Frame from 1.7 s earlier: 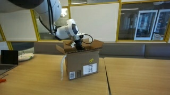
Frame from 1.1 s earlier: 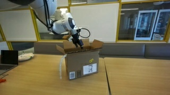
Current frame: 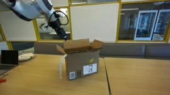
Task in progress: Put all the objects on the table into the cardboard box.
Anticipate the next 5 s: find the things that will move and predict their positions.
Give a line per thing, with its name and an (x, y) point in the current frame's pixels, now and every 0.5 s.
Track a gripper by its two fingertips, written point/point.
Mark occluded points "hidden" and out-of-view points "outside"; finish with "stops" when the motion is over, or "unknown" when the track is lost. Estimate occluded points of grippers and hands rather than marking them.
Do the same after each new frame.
white rope: (61, 64) (61, 64) (61, 64) (61, 64) (61, 64) (62, 64) (64, 64) (63, 63) (61, 55) (59, 46) (62, 41)
gripper: (66, 40)/(62, 39) (56, 49)/(52, 47) (52, 58)/(48, 54) (55, 66)/(50, 61) (61, 70)/(55, 65) (66, 70)/(60, 66) (66, 70)/(63, 68) (64, 69)/(63, 68) (62, 59)/(61, 58) (55, 47)/(54, 46) (50, 35)/(49, 34)

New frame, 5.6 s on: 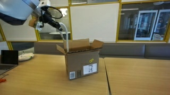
white rope: (65, 36) (77, 42) (83, 49) (83, 52) hidden hidden hidden hidden hidden hidden hidden
gripper: (62, 30)/(61, 30) (75, 39)/(74, 38) (81, 48)/(80, 47) (82, 51)/(80, 49) (82, 47)/(77, 45) (74, 41)/(69, 39) (60, 46)/(56, 44) (47, 62)/(43, 57) (40, 77)/(36, 70) (35, 88)/(30, 81) (29, 94)/(21, 89)

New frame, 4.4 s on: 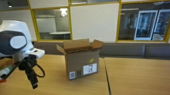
gripper: (36, 87)/(31, 80) (29, 92)/(22, 87) outside outside outside outside outside outside outside outside (56, 77)/(49, 76)

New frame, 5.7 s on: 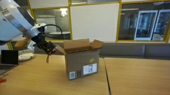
orange and black tape measure: (52, 51) (58, 39) hidden hidden hidden hidden hidden hidden hidden hidden hidden
gripper: (55, 52)/(48, 52) (59, 41)/(53, 41) (71, 32)/(65, 32) (80, 44)/(75, 42) (82, 52)/(78, 49) (84, 51)/(79, 48) (84, 43)/(78, 41) (82, 33)/(74, 31) (79, 32)/(70, 31) (73, 39)/(60, 37) (66, 41)/(50, 39)

